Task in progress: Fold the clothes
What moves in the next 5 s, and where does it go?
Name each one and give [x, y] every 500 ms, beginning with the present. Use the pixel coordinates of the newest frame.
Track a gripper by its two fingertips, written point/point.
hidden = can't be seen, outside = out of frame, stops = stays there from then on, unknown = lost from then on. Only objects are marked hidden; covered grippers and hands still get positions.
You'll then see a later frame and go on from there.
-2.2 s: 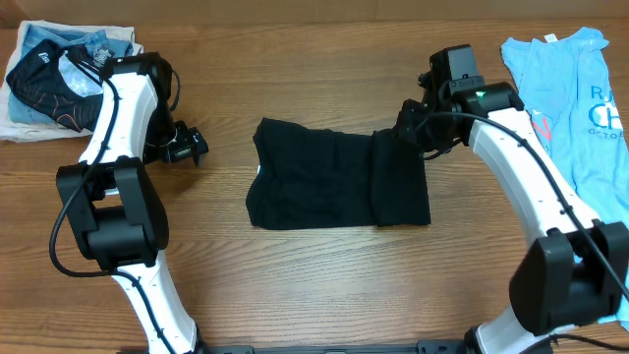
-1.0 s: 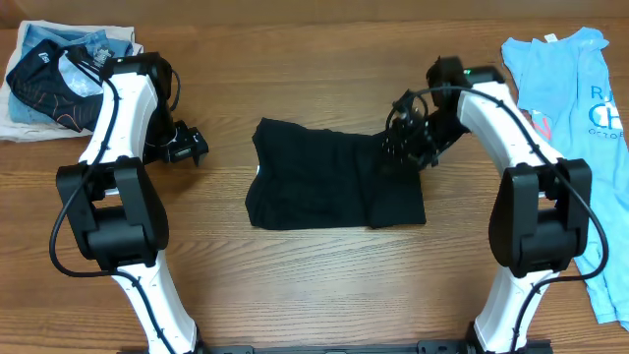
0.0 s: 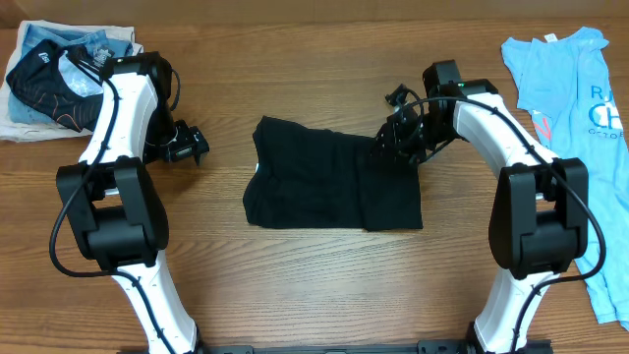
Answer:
black shirt: [332, 178] [332, 178] [332, 178] [332, 178] [332, 178] [333, 178] [334, 178] [320, 179] [295, 180] [271, 181] [246, 180]
robot's left gripper: [150, 182]/[194, 162] [150, 181]/[194, 161] [150, 181]/[194, 161] [165, 176]/[207, 156] [229, 168]/[263, 149] [241, 172]/[272, 152] [258, 178]/[288, 160] [272, 177]/[292, 168] [278, 177]/[278, 177] [210, 184]/[210, 184] [190, 170]/[190, 170]
robot's right gripper: [366, 156]/[370, 157] [360, 151]/[364, 152] [376, 127]/[386, 134] [414, 112]/[452, 128] [417, 107]/[456, 125] [417, 107]/[456, 124] [417, 107]/[455, 124] [412, 108]/[451, 124] [413, 108]/[452, 124] [413, 113]/[451, 128] [410, 126]/[448, 141]

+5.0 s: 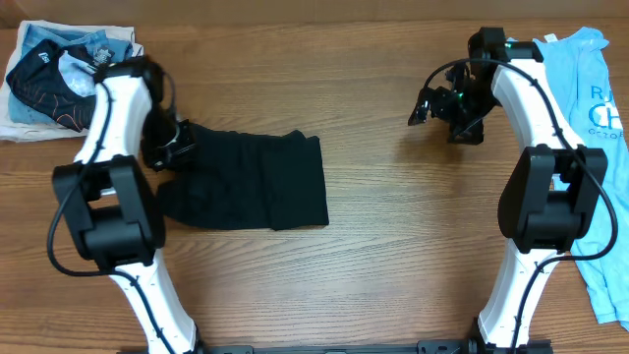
black shirt: [246, 180] [268, 183] [282, 182] [289, 179] [291, 175] [291, 174] [291, 174] [291, 174] [291, 174] [295, 172] [303, 168]
robot's left gripper: [190, 170]/[190, 170] [227, 165]/[227, 165] [268, 159]/[268, 159] [294, 161]/[296, 161] [302, 160]/[330, 159] [251, 127]/[295, 118] [189, 148]/[232, 127] [199, 172]/[240, 152] stops
robot's right gripper: [410, 126]/[448, 141] [408, 140]/[445, 155] [387, 153]/[422, 164] [376, 153]/[411, 165] [375, 151]/[411, 164] [377, 156]/[411, 169] [333, 140]/[370, 140] [297, 150]/[328, 144] [301, 161]/[323, 156] [310, 162]/[319, 160] [338, 152]/[346, 152]

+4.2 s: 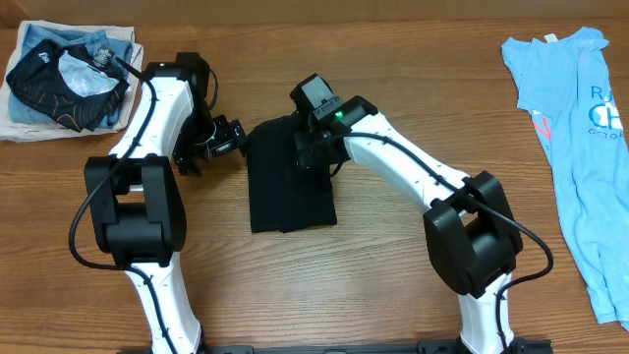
black shirt: [291, 174] [298, 170] [306, 166] [309, 164] [309, 164] [309, 164] [313, 162] [313, 162] [312, 163] [316, 163] [323, 162]
robot's right gripper: [299, 161]/[321, 157] [322, 156]/[324, 156] [344, 154]/[356, 154] [362, 154]/[372, 154] [322, 126]/[346, 124] [334, 125]/[340, 125] [358, 132]/[370, 132] [360, 113]/[370, 114] [294, 136]/[296, 136] [298, 173]/[298, 173] [312, 120]/[319, 127]

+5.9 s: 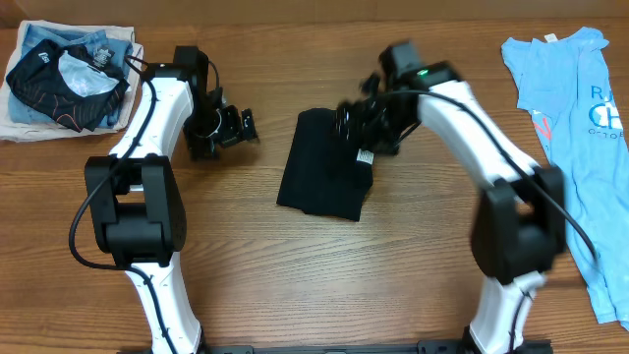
black shirt: [328, 164] [328, 164] [328, 164] [333, 163] [318, 147] [253, 97] [200, 68] [140, 51] [82, 65] [71, 72] [68, 76]
robot's left gripper: [216, 157]/[255, 139] [262, 142]/[296, 130] [291, 157]/[318, 143] [309, 159]/[310, 158] [301, 142]/[301, 142] [224, 102]/[224, 102] [180, 81]/[181, 80] [116, 33]/[117, 33] [39, 63]/[40, 62] [27, 73]/[29, 71] [31, 109]/[43, 95]
robot's right gripper: [326, 143]/[357, 155] [364, 112]/[407, 124] [368, 113]/[412, 125] [368, 113]/[413, 125] [373, 129]/[418, 140] [374, 133]/[419, 144] [375, 136]/[420, 147] [376, 137]/[421, 149] [376, 139]/[421, 151] stops

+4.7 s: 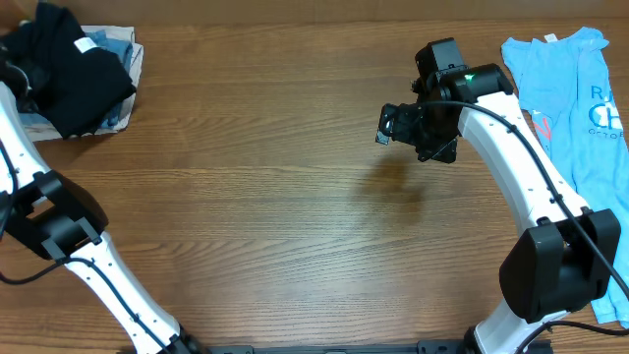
black shirt: [71, 74] [67, 78] [67, 77] [67, 77] [68, 80] [68, 78] [67, 78] [65, 80] [64, 83] stops
robot's left gripper: [34, 90]/[37, 86] [26, 117]/[44, 94] outside/[9, 43] outside [43, 63]/[44, 62] [27, 34]/[28, 34] [94, 49]/[95, 49] [103, 72]/[103, 72] [46, 31]/[46, 31] [24, 89]/[25, 88] [3, 55]/[8, 51]

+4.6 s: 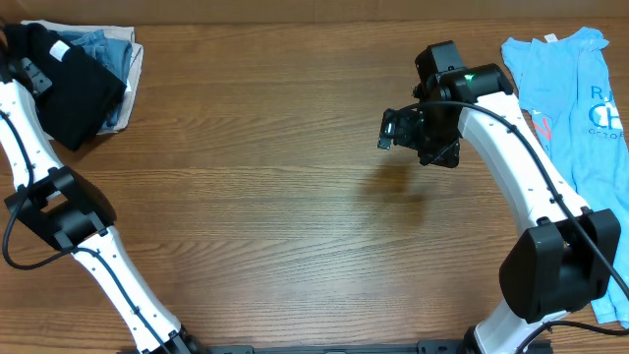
robot's left gripper: [21, 93]/[22, 93] outside [10, 20]/[16, 15] [44, 58]/[58, 46] outside outside [27, 79]/[112, 80] [106, 193]/[192, 211] [185, 282]/[259, 319] [200, 272]/[258, 320] [191, 264]/[251, 308]
robot's right gripper: [380, 148]/[426, 160] [380, 149]/[426, 161] [380, 151]/[426, 163] [381, 152]/[427, 164] [379, 152]/[425, 164] [368, 160]/[415, 170] [417, 196]/[473, 200] [479, 259]/[535, 265] [496, 262]/[543, 279] [512, 230]/[556, 250] [523, 227]/[569, 252]

